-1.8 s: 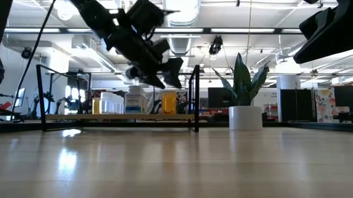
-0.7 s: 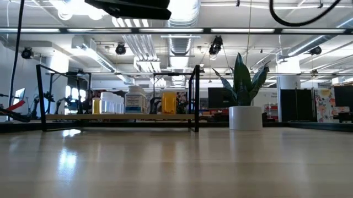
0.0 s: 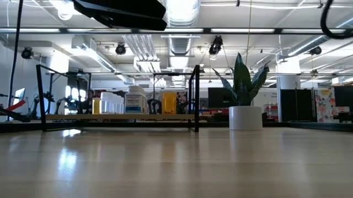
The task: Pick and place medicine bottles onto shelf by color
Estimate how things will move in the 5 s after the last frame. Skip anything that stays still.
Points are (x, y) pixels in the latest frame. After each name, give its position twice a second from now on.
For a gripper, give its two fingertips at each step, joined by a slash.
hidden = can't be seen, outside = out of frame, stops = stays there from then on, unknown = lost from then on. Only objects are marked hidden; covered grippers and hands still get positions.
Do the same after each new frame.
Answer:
amber pill bottle with white cap: hidden hidden hidden (194, 81) (177, 98) (160, 115) (153, 122) (153, 122) (153, 122) (138, 103) (112, 72)
robot's left gripper: (164, 25)/(163, 14) (164, 25)/(163, 14) (164, 18)/(162, 3) (89, 70)/(76, 61) (81, 78)/(66, 72) (78, 76)/(61, 69) (101, 78)/(92, 72) (143, 109)/(153, 106) (151, 104)/(158, 101) (158, 98)/(162, 97) (118, 61)/(121, 59)
robot's right gripper: outside outside outside (209, 71)/(204, 75) (167, 113)/(165, 113) (164, 94)/(159, 97) (230, 71)/(221, 74) (254, 22)/(244, 35) (259, 25)/(248, 38) (260, 26)/(249, 38) (264, 27)/(252, 39)

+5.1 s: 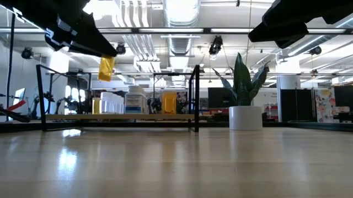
amber pill bottle with white cap: (107, 66) (106, 79) (112, 101) (116, 120) (114, 122) (113, 121) (113, 121) (112, 121) stops
robot's left gripper: (113, 56)/(116, 54) (98, 62)/(101, 61) (120, 91)/(121, 91) (122, 107)/(124, 107) (119, 112)/(120, 114) (95, 95)/(88, 94) (113, 72)/(113, 72) (122, 100)/(122, 100) (120, 107)/(120, 107) (120, 86)/(120, 86) (119, 99)/(119, 99)

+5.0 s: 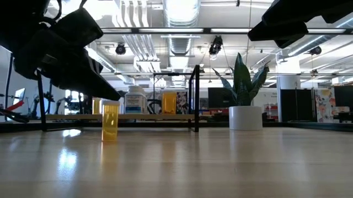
amber pill bottle with white cap: (110, 121) (111, 121) (111, 121) (111, 121) (111, 121) (107, 115) (99, 99) (92, 89) (89, 89) (93, 101) (92, 103)
robot's left gripper: (119, 99)/(119, 99) (110, 76)/(108, 76) (101, 98)/(91, 99) (123, 96)/(118, 99) (120, 101)/(116, 102) (117, 104)/(114, 105) (109, 85)/(106, 85) (90, 56)/(94, 56) (89, 81)/(93, 82) (94, 91)/(98, 93) (92, 95)/(97, 97)

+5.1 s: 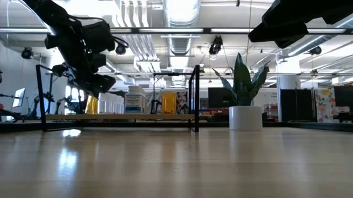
robot's left gripper: (92, 94)/(97, 96) (89, 93)/(98, 96) (95, 88)/(103, 91) (114, 60)/(117, 58) (99, 82)/(99, 82) (105, 92)/(105, 92) (110, 84)/(110, 84) (131, 47)/(131, 47) (157, 52)/(157, 52) (157, 60)/(157, 60) (157, 60)/(157, 60)
robot's right gripper: (264, 28)/(252, 40) (264, 27)/(252, 40) (264, 28)/(252, 40) (298, 11)/(279, 26) (292, 15)/(276, 28) (292, 14)/(276, 28) (292, 14)/(276, 28) outside outside outside outside

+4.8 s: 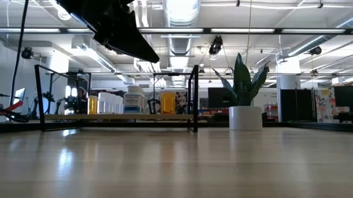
amber pill bottle with white cap: hidden hidden (333, 47) (186, 83) (129, 114) (123, 121) (122, 121) (121, 122) (121, 122) (121, 122) (114, 114)
robot's left gripper: (157, 60)/(157, 60) (157, 60)/(157, 60) (132, 24)/(132, 24) (50, 62)/(50, 62) (25, 66)/(25, 66) (24, 66)/(24, 66) (15, 54)/(15, 54) (66, 87)/(63, 88) (110, 80)/(102, 71) (131, 109)/(130, 110) (133, 101)/(133, 100)
robot's right gripper: outside outside outside (182, 69)/(181, 71) (139, 102)/(140, 101) (127, 104)/(127, 102) (194, 88)/(188, 86) (256, 71)/(250, 75) (260, 53)/(253, 59) stops

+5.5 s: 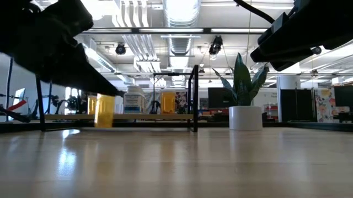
amber pill bottle with white cap: (105, 106) (93, 77) (98, 68) (73, 86) (80, 91) (84, 98) (82, 104) stops
robot's left gripper: (119, 94)/(119, 94) (96, 69)/(101, 68) (102, 62)/(107, 63) (76, 78)/(82, 80) (81, 83)/(88, 84) (86, 90)/(93, 91) (81, 97)/(89, 98) (82, 97)/(90, 98) (78, 100)/(91, 102) (86, 86)/(100, 89) (115, 51)/(126, 48)
robot's right gripper: (259, 54)/(254, 59) (259, 54)/(254, 59) (260, 56)/(254, 61) (260, 56)/(254, 60) (259, 55)/(254, 58) (259, 55)/(254, 58) (259, 55)/(254, 58) (258, 51)/(252, 55) (258, 51)/(252, 55) (258, 50)/(252, 55) (274, 29)/(269, 32)

